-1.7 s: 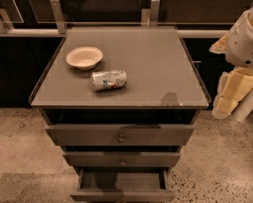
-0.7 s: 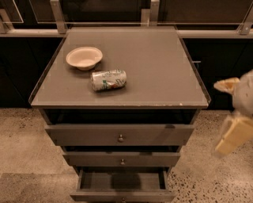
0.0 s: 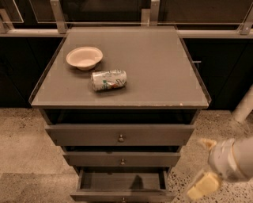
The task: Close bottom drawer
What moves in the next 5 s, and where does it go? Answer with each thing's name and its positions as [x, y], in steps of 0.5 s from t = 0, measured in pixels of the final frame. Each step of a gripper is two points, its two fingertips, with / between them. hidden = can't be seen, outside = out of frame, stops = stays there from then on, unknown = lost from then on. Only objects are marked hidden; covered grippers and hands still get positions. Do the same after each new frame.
robot gripper with yellow fingers: [199, 141]/[189, 197] [190, 165]/[184, 201] [183, 176]/[179, 200] [177, 182]/[175, 196] [171, 188]/[171, 192] [166, 189]/[166, 192] [161, 190]/[161, 193] [160, 192]/[160, 195] [160, 197]/[160, 199] [160, 201]/[160, 201] [160, 201]/[160, 201]

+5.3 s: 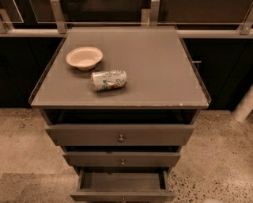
grey wooden drawer with knob: [123, 184] [123, 184] [123, 184] [123, 184] [123, 183] [123, 181] [123, 178] [123, 178] [123, 174] [123, 172] [123, 170]
robot gripper with yellow fingers: [160, 201]/[160, 201] [159, 199]/[159, 201] [158, 195]/[158, 198] [158, 194]/[158, 197] [158, 194]/[158, 196] [157, 192]/[157, 195] [157, 191]/[157, 193] [155, 189]/[154, 191] [153, 184]/[152, 187] [152, 181]/[151, 183] [150, 178]/[149, 180]

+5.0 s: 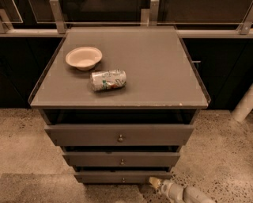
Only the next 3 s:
robot gripper with yellow fingers: [150, 178]/[149, 180] [149, 175]/[148, 178] [156, 178]/[155, 181] [167, 184]/[165, 186] [170, 185]/[169, 188] [169, 185]/[168, 188] [166, 184]/[165, 188]

